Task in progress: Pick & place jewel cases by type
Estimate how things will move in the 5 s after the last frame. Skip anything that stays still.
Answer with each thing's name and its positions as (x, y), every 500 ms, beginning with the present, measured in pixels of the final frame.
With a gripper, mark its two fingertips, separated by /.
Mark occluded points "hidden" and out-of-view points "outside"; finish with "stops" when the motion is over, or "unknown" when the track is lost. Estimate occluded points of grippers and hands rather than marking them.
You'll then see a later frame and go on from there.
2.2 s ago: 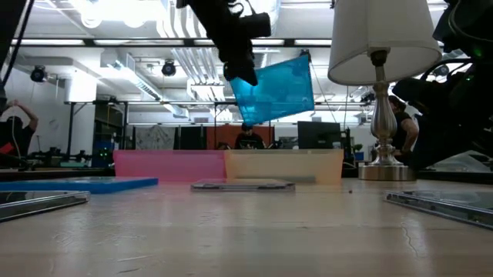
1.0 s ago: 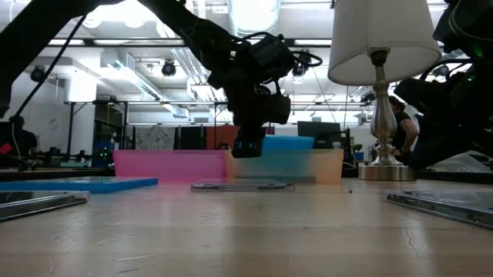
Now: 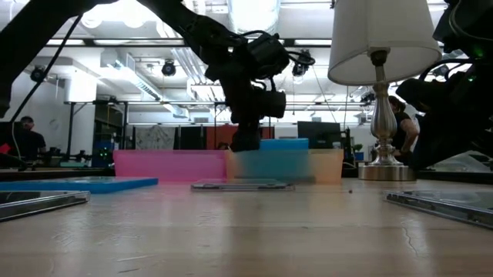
blue translucent disc case: (273, 158) (277, 168) (278, 175) stops
robot's left gripper: (259, 139)/(258, 147) (265, 121)/(266, 130) (244, 115)/(248, 121) (217, 59)/(226, 55) (182, 35)/(192, 26) (150, 50)/(158, 42) (119, 87)/(128, 81) (154, 44)/(158, 25) (143, 48)/(149, 27) (111, 97)/(126, 81) (82, 127)/(100, 112)
robot's right gripper: (413, 169)/(414, 169) (413, 169)/(413, 169) (412, 168)/(412, 168) (406, 165)/(406, 165) (398, 159)/(399, 159) (357, 115)/(357, 115) (324, 47)/(324, 47) outside outside (156, 48)/(156, 48) (143, 72)/(144, 72)

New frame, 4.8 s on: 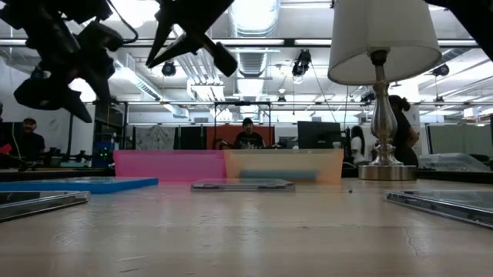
blue translucent disc case: (78, 185) (78, 185) (78, 185) (78, 185) (78, 185) (78, 185) (81, 185) (95, 185) (103, 185) (111, 185) (112, 185)
robot's left gripper: (91, 118)/(108, 103) (61, 144)/(80, 133) (61, 149)/(80, 139) (74, 136)/(91, 125) (68, 145)/(87, 136) (58, 162)/(79, 158) (55, 178)/(76, 177) (72, 185)/(93, 181) (76, 185)/(98, 180) (87, 183)/(109, 177) (85, 183)/(107, 177)
robot's right gripper: (147, 66)/(148, 66) (145, 79)/(147, 80) (135, 103)/(140, 107) (137, 120)/(137, 120) (148, 137)/(148, 137) (144, 137)/(144, 137) (144, 137)/(144, 137) (175, 156)/(175, 156) (175, 172)/(175, 172) (170, 175)/(170, 175) (178, 186)/(178, 186)

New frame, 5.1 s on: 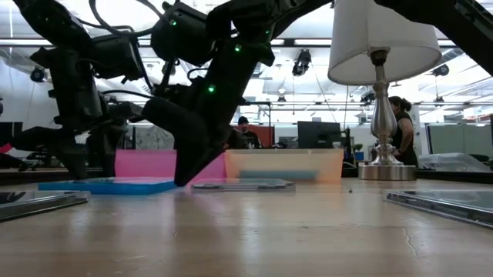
blue translucent disc case: (112, 185) (108, 185) (113, 185) (123, 186) (138, 186) (152, 187) (155, 187) (155, 187) (155, 187) (158, 187) (160, 187)
clear jewel case: (243, 185) (243, 185) (243, 185) (253, 185) (270, 185) (286, 185) (290, 185) stops
robot's left gripper: (85, 183)/(107, 177) (72, 187)/(93, 183) (76, 192)/(97, 189) (92, 190)/(113, 183) (125, 168)/(145, 156) (126, 166)/(145, 152) (125, 169)/(144, 158) (120, 173)/(137, 163) (114, 184)/(130, 177) (123, 183)/(139, 175) (138, 184)/(155, 173)
robot's right gripper: (179, 186)/(179, 186) (171, 185)/(171, 185) (168, 185)/(168, 185) (167, 186)/(167, 186) (161, 180)/(161, 180) (163, 179)/(163, 179) (189, 149)/(189, 149) (194, 170)/(194, 170) (208, 178)/(208, 178) (210, 198)/(210, 198) (205, 196)/(205, 196)

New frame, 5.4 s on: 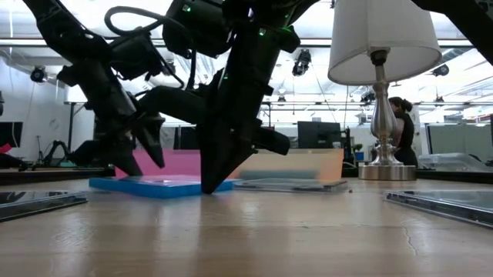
blue translucent disc case: (162, 187) (161, 174) (160, 162) (163, 156) (168, 153) (184, 133) (208, 95) (229, 60) (250, 47) (265, 68) (266, 98)
robot's left gripper: (143, 181)/(160, 169) (148, 165)/(165, 150) (152, 150)/(167, 131) (155, 150)/(165, 139) (160, 145)/(161, 144) (181, 124)/(181, 124) (197, 93)/(197, 93) (218, 53)/(218, 53) (249, 38)/(249, 38) (260, 59)/(260, 59) (259, 92)/(259, 92)
robot's right gripper: (207, 197)/(207, 197) (207, 197)/(207, 197) (199, 194)/(199, 194) (199, 194)/(199, 194) (198, 186)/(198, 186) (212, 133)/(212, 133) (243, 65)/(243, 65) (314, 27)/(314, 27) (353, 38)/(353, 38) (394, 34)/(394, 34) (404, 34)/(404, 34)

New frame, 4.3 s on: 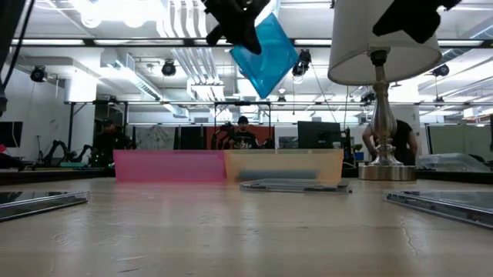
blue translucent disc case: (264, 55) (265, 86) (268, 112) (275, 123) (281, 135) (276, 147) (275, 150) (274, 155) (273, 159) (274, 162) (274, 165)
robot's left gripper: (259, 49)/(259, 49) (260, 77)/(260, 77) (262, 109)/(262, 109) (271, 120)/(271, 120) (273, 126)/(273, 126) (266, 139)/(266, 139) (268, 139)/(268, 139) (264, 144)/(265, 151) (262, 133)/(265, 147) (258, 138)/(262, 150) (263, 99)/(271, 107)
robot's right gripper: (375, 32)/(375, 32) (403, 35)/(403, 35) (404, 37)/(404, 37) (404, 37)/(404, 38) (404, 38)/(404, 38) (404, 37)/(404, 37) (405, 37)/(404, 37) (403, 33)/(403, 33) (400, 29)/(400, 29) (398, 30)/(398, 30) (392, 29)/(392, 29)

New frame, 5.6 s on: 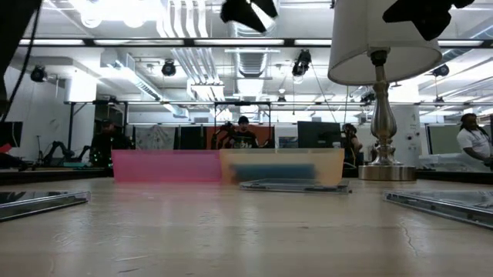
robot's left gripper: (264, 39)/(275, 28) (231, 8)/outside outside outside outside outside (202, 20)/outside (213, 61)/(229, 20) (201, 59)/(215, 19) (198, 97)/(218, 67) (200, 142)/(224, 117)
robot's right gripper: (383, 19)/(383, 19) outside outside outside outside outside outside outside outside outside/(309, 11) (321, 46)/(340, 74)

